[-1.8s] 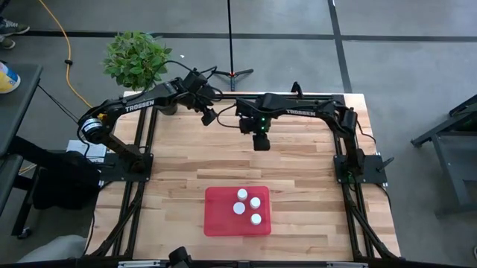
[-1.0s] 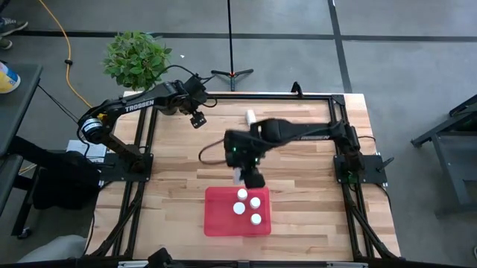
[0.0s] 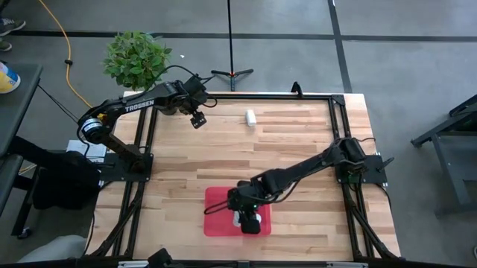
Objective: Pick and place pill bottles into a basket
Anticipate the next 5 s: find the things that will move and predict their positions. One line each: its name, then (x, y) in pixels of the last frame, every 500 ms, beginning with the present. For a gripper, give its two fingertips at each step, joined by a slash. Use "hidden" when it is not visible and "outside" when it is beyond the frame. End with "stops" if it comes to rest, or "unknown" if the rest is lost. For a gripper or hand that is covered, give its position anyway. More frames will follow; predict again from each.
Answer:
robot's right gripper: (239, 221)/(239, 213) (242, 220)/(242, 213) (244, 226)/(244, 218) (244, 227)/(243, 220) (244, 232)/(243, 219) (242, 230)/(240, 216) (233, 176)/(234, 162) (242, 131)/(248, 120) (245, 112)/(254, 104) (252, 113)/(261, 107) (247, 117)/(259, 109)

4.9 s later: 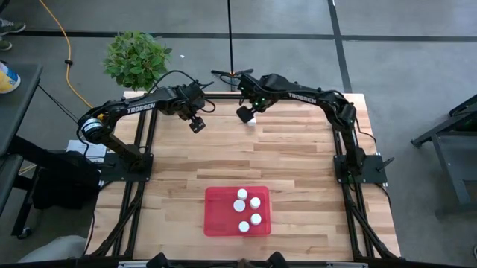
white pill bottle: (250, 118) (250, 118) (250, 118) (250, 118) (250, 118) (250, 118) (250, 118) (250, 118) (250, 118) (247, 116) (240, 114)
robot's right gripper: (248, 116)/(259, 109) (245, 115)/(258, 110) (244, 125)/(257, 120) (245, 123)/(259, 119) (246, 121)/(260, 119) (246, 121)/(259, 119) (244, 120)/(256, 119) (248, 122)/(260, 121) (245, 119)/(257, 118) (244, 126)/(256, 126) (241, 120)/(252, 120)

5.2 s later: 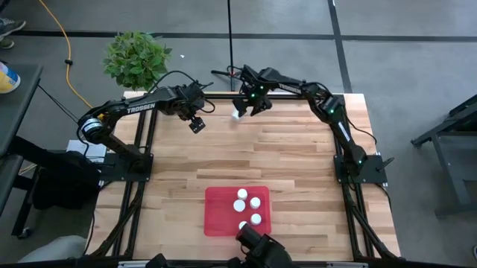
white pill bottle: (238, 113) (228, 106) (220, 103) (219, 104) (220, 106) (220, 107) (220, 105) (220, 104) (220, 104) (223, 104) (228, 104)
robot's left gripper: (190, 113)/(199, 124) (191, 114)/(199, 125) (194, 111)/(202, 122) (208, 97)/(216, 108) (203, 98)/(211, 109) (215, 103)/(218, 116) (213, 99)/(216, 111) (214, 102)/(217, 112) (216, 100)/(219, 111) (218, 102)/(221, 112) (223, 93)/(230, 101)
robot's right gripper: (239, 117)/(250, 116) (239, 117)/(250, 115) (246, 120)/(252, 115) (251, 104)/(255, 93) (261, 82)/(265, 70) stops

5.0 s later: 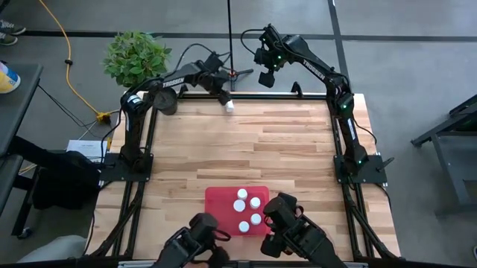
robot's left gripper: (223, 93)/(230, 101) (225, 94)/(235, 97) (223, 100)/(235, 100) (221, 105)/(233, 104) (222, 103)/(234, 103) (223, 104)/(235, 105) (222, 104)/(236, 105) (223, 104)/(237, 104) (223, 103)/(238, 102) (223, 109)/(237, 107) (228, 109)/(239, 106)
robot's right gripper: (261, 78)/(266, 66) (264, 79)/(268, 67) (265, 79)/(270, 67) (266, 80)/(271, 68) (267, 82)/(272, 70) stops

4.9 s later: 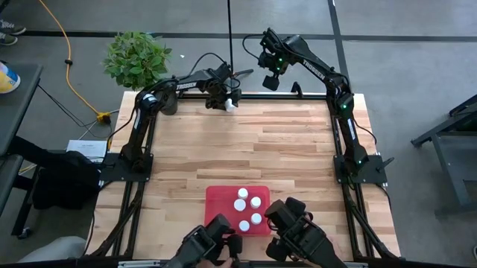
robot's left gripper: (226, 110)/(238, 107) (230, 108)/(237, 107) (230, 109)/(237, 107) (228, 111)/(235, 111) (228, 114)/(233, 114) (226, 107)/(231, 110) (228, 111)/(230, 115) (230, 109)/(231, 112) stops
robot's right gripper: (269, 83)/(274, 71) (269, 84)/(274, 72) (269, 84)/(274, 72) (270, 85)/(275, 73) (269, 86)/(274, 74) (258, 93)/(261, 83) (246, 101)/(245, 91) (244, 105)/(242, 95) (238, 105)/(236, 94) (238, 106)/(236, 96) (238, 109)/(236, 99)

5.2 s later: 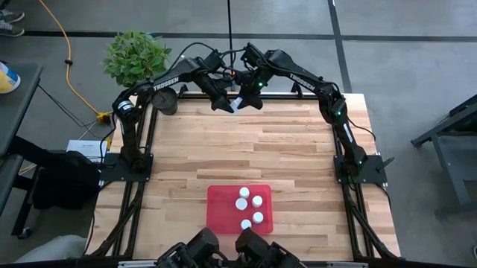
white pill bottle: (236, 104) (236, 105) (236, 106) (241, 112) (243, 128) (238, 149) (227, 171) (222, 191) (222, 200) (223, 207) (222, 207)
green potted plant: (142, 71) (142, 71) (142, 71) (142, 71) (140, 71) (138, 70) (137, 67) (135, 70) (132, 75) (131, 80) (136, 83)
robot's left gripper: (233, 109)/(233, 112) (233, 108)/(233, 112) (231, 108)/(232, 114) (224, 95)/(228, 104) (189, 72)/(198, 83) (161, 83)/(173, 89) (164, 87)/(177, 94) (164, 90)/(176, 97) (163, 98)/(173, 108) (165, 99)/(177, 107) (175, 111)/(184, 120)
robot's right gripper: (238, 108)/(236, 102) (238, 108)/(237, 103) (240, 107)/(238, 102) (245, 111)/(244, 106) (248, 128)/(247, 123) (243, 149)/(242, 143) (234, 173)/(233, 166) (228, 193)/(227, 185) (228, 202)/(227, 194) (228, 209)/(227, 201) (228, 209)/(226, 201)

